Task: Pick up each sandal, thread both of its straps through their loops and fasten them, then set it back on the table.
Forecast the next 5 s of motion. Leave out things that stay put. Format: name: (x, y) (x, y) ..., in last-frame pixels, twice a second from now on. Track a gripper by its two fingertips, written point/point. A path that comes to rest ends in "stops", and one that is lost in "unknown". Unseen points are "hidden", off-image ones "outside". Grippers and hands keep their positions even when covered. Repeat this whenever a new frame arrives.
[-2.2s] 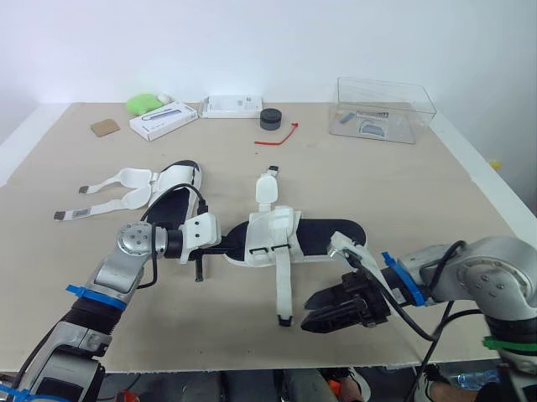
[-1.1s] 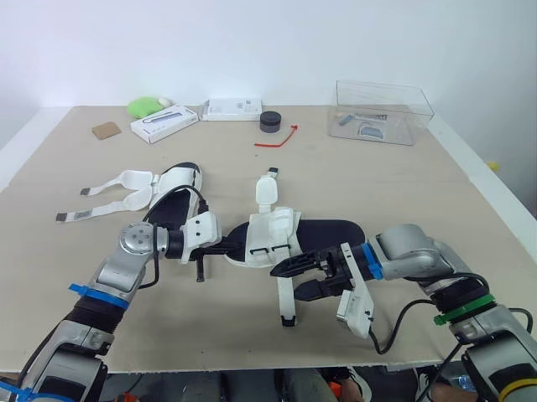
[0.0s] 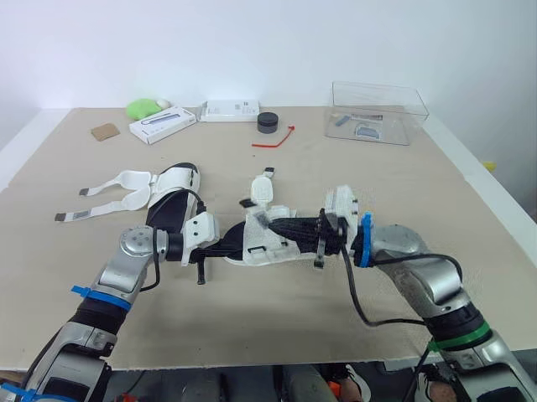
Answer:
right gripper: (268, 223)/(268, 226) (270, 217)/(270, 219) (278, 210)/(278, 213) (276, 207)/(276, 210) (274, 204)/(275, 207) (273, 201)/(274, 204) (258, 166)/(258, 168) (254, 183)/(254, 187) (227, 173)/(227, 176) (222, 152)/(222, 155) (226, 148)/(226, 151)

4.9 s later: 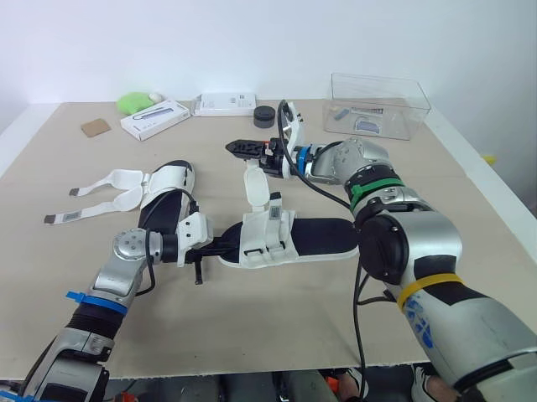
right gripper: (225, 146)/(225, 148) (232, 159)/(232, 162) (237, 183)/(248, 198) (243, 206)/(264, 235) (279, 249)/(282, 293) (263, 265)/(251, 296) (255, 275)/(251, 284) (250, 254)/(249, 258) (251, 230)/(250, 233) (252, 238)/(251, 242) (250, 243)/(249, 247)

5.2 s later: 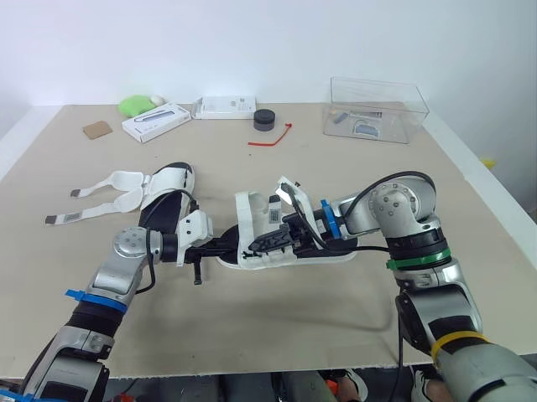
right gripper: (249, 245)/(248, 249) (251, 241)/(250, 245) (251, 239)/(251, 243) (251, 237)/(251, 240) (251, 238)/(251, 242) (252, 241)/(252, 245) (253, 243)/(253, 247) (254, 244)/(254, 247) (255, 250)/(254, 253) (250, 254)/(249, 259) (249, 230)/(248, 234)

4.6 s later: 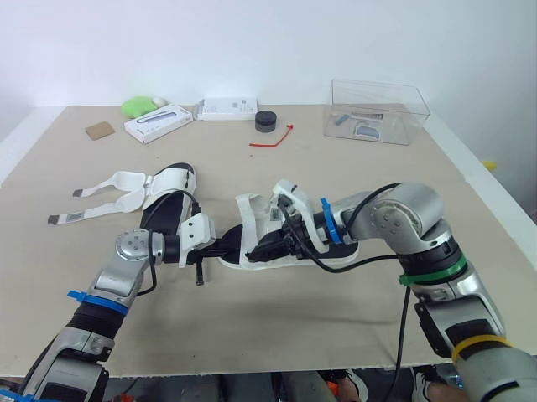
right gripper: (249, 254)/(248, 260) (249, 224)/(248, 228) (248, 230)/(247, 233) (250, 241)/(249, 244) (259, 241)/(252, 266) (264, 249)/(253, 278) (267, 259)/(253, 286) (261, 261)/(246, 289) (253, 267)/(246, 281) (259, 287)/(257, 292) (260, 281)/(264, 300)

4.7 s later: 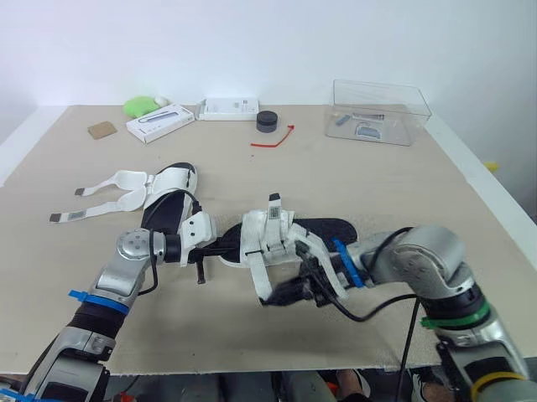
left gripper: (239, 245)/(237, 250) (240, 243)/(239, 248) (241, 242)/(240, 247) (240, 242)/(240, 247) (240, 242)/(239, 247) (240, 242)/(239, 247) (240, 242)/(239, 247) (240, 242)/(239, 247) (241, 242)/(240, 247) (240, 242)/(241, 251) (233, 242)/(236, 269)
right gripper: (264, 298)/(263, 303) (257, 270)/(265, 298) (250, 242)/(268, 293) (243, 248)/(255, 281) (237, 255)/(242, 269) (242, 237)/(239, 249) (256, 202)/(242, 222) (255, 186)/(240, 208) (239, 204)/(238, 208) (256, 195)/(256, 201) (271, 205)/(275, 221)

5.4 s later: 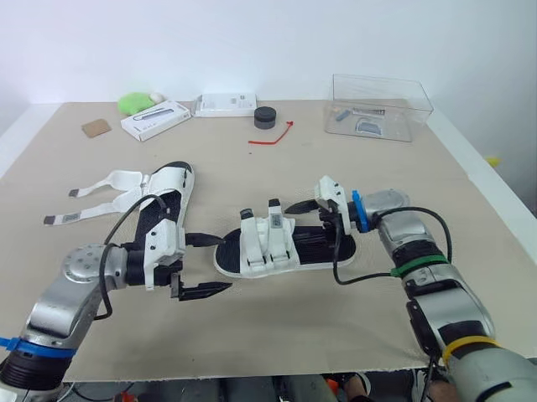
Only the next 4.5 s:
white and black sandal: (283, 246) (280, 250) (339, 176) (345, 190) (347, 200) (347, 203) (353, 203) stops
left gripper: (227, 241)/(232, 284) (226, 245)/(234, 290) (232, 214)/(248, 254) (237, 219)/(252, 257) (241, 222)/(255, 260) (212, 197)/(242, 220) (163, 196)/(213, 197) (158, 196)/(208, 197) (169, 194)/(210, 196) (181, 194)/(189, 195)
right gripper: (284, 212)/(291, 237) (284, 220)/(288, 228) (366, 174)/(362, 178) (369, 196)/(353, 202) (373, 214)/(339, 223) (286, 190)/(281, 227) (267, 193)/(270, 231) (267, 194)/(268, 230) (267, 188)/(266, 224) (266, 188)/(265, 224)

